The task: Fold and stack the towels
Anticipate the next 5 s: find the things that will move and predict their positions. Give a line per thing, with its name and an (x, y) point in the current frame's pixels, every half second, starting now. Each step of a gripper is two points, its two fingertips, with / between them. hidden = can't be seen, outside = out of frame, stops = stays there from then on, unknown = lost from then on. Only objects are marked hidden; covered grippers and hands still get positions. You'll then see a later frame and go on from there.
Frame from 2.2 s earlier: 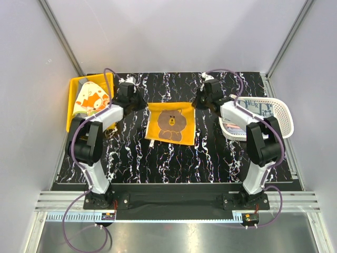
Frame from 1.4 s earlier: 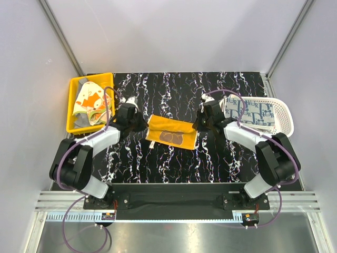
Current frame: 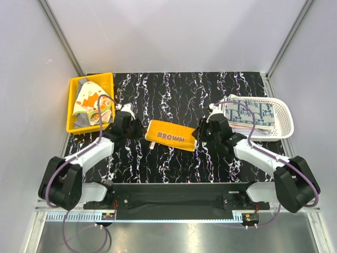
yellow bear towel: (171, 135) (171, 135) (170, 135) (169, 135) (168, 135) (183, 132) (212, 119) (231, 105) (241, 104) (246, 107) (248, 109)
robot's left gripper: (142, 132)/(146, 131) (152, 135)/(154, 134) (150, 136)/(152, 136) (151, 130)/(154, 130) (150, 131)/(153, 131) (149, 122)/(152, 122) (144, 125)/(148, 126) (145, 126)/(148, 127) (145, 128)/(149, 129) (146, 129)/(149, 129) (109, 110)/(117, 106)
robot's right gripper: (193, 134)/(197, 134) (187, 142)/(190, 142) (187, 148)/(191, 149) (191, 138)/(200, 140) (186, 137)/(188, 138) (198, 135)/(198, 135) (229, 110)/(229, 110) (248, 94)/(248, 94) (264, 94)/(264, 94) (251, 106)/(270, 108) (198, 105)/(215, 105)

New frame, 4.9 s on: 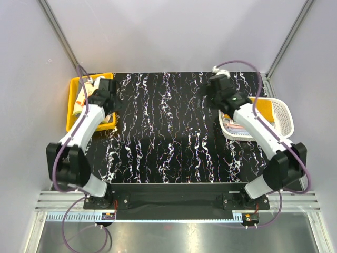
orange and cream fox towel: (93, 103) (93, 103) (94, 103) (104, 104) (128, 106) (147, 126) (162, 147) (162, 148) (162, 148) (161, 147) (160, 145)
robot's left gripper: (112, 110)/(119, 106) (91, 117)/(99, 110) (92, 112)/(92, 112) (102, 82)/(102, 82) (155, 87)/(155, 87) (183, 158)/(183, 158) (145, 138)/(152, 136) (129, 128)/(134, 124) (133, 127)/(138, 123) (134, 124)/(135, 123) (133, 121)/(133, 121)
robot's right gripper: (201, 102)/(219, 103) (186, 112)/(203, 112) (185, 115)/(201, 114) (185, 114)/(202, 113) (197, 106)/(214, 106) (202, 103)/(219, 105) (177, 119)/(191, 118) (164, 113)/(174, 113) (164, 117)/(174, 116) (168, 115)/(169, 115) (172, 115)/(172, 115)

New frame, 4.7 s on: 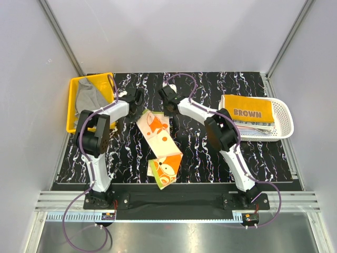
orange and cream fox towel: (161, 147) (159, 144) (162, 123) (165, 108) (167, 109) (168, 113) (168, 115) (166, 121) (167, 126) (167, 131) (167, 133)
robot's left gripper: (135, 121)/(135, 121) (132, 115)/(132, 115) (133, 99)/(133, 99) (134, 86)/(134, 86) (126, 80)/(126, 80) (135, 68)/(135, 68) (146, 77)/(146, 77) (142, 90)/(142, 90) (148, 109)/(148, 109) (150, 132)/(150, 132) (150, 133)/(150, 133)
robot's right gripper: (169, 115)/(169, 115) (177, 112)/(177, 112) (183, 94)/(183, 94) (197, 79)/(197, 79) (209, 75)/(209, 75) (198, 63)/(198, 63) (193, 81)/(193, 81) (198, 91)/(198, 91) (194, 103)/(194, 103) (179, 89)/(182, 89) (164, 99)/(170, 98)

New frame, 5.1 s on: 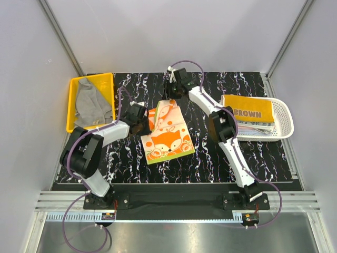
robot's left gripper: (150, 133)/(150, 133) (150, 133)/(150, 133) (149, 129)/(149, 129) (146, 125)/(146, 125) (144, 135)/(144, 135) (144, 135)/(144, 135) (144, 135)/(144, 135) (144, 136)/(144, 136) (144, 135)/(144, 135) (146, 125)/(146, 125) (139, 91)/(139, 91)
robot's right gripper: (163, 100)/(169, 99) (160, 101)/(165, 101) (164, 100)/(164, 100) (168, 92)/(168, 92) (175, 114)/(179, 113) (176, 102)/(180, 102) (178, 114)/(182, 114) (176, 112)/(180, 111) (176, 115)/(179, 115) (177, 112)/(177, 112) (182, 86)/(182, 86)

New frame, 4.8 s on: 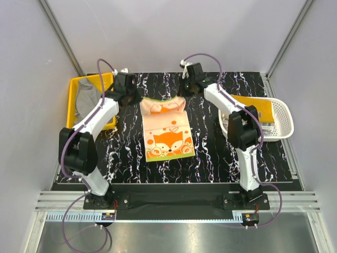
orange and cream fox towel: (167, 129) (168, 120) (169, 125) (169, 132) (170, 136) stops
robot's left gripper: (141, 100)/(141, 100) (140, 88)/(140, 88) (142, 103)/(142, 103) (148, 121)/(148, 121) (147, 125)/(147, 125) (146, 124)/(146, 124) (144, 128)/(144, 128) (144, 136)/(144, 136) (143, 133)/(143, 133) (144, 139)/(144, 139) (145, 148)/(145, 147)
robot's right gripper: (179, 95)/(179, 95) (182, 78)/(182, 78) (185, 91)/(185, 91) (187, 111)/(187, 111) (188, 119)/(188, 119) (188, 120)/(188, 120) (188, 125)/(188, 125) (188, 130)/(188, 130) (189, 127)/(189, 127) (188, 133)/(188, 133) (186, 139)/(190, 139)

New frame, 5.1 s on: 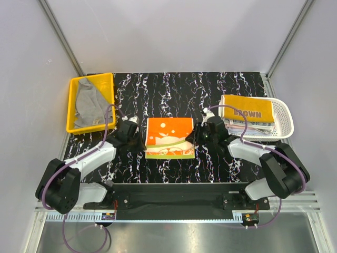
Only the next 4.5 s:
robot's left gripper: (145, 148)/(146, 148) (147, 149)/(147, 149) (146, 152)/(146, 152) (145, 152)/(147, 152) (145, 148)/(147, 148) (145, 138)/(148, 137) (140, 119)/(143, 118) (143, 120)/(147, 119) (145, 121)/(149, 120) (147, 121)/(149, 120)
robot's right gripper: (186, 139)/(189, 139) (188, 141)/(189, 141) (190, 145)/(193, 145) (188, 139)/(192, 139) (184, 144)/(187, 144) (191, 145)/(195, 145) (190, 122)/(195, 122) (191, 122)/(196, 123) (190, 120)/(195, 120) (188, 119)/(192, 119)

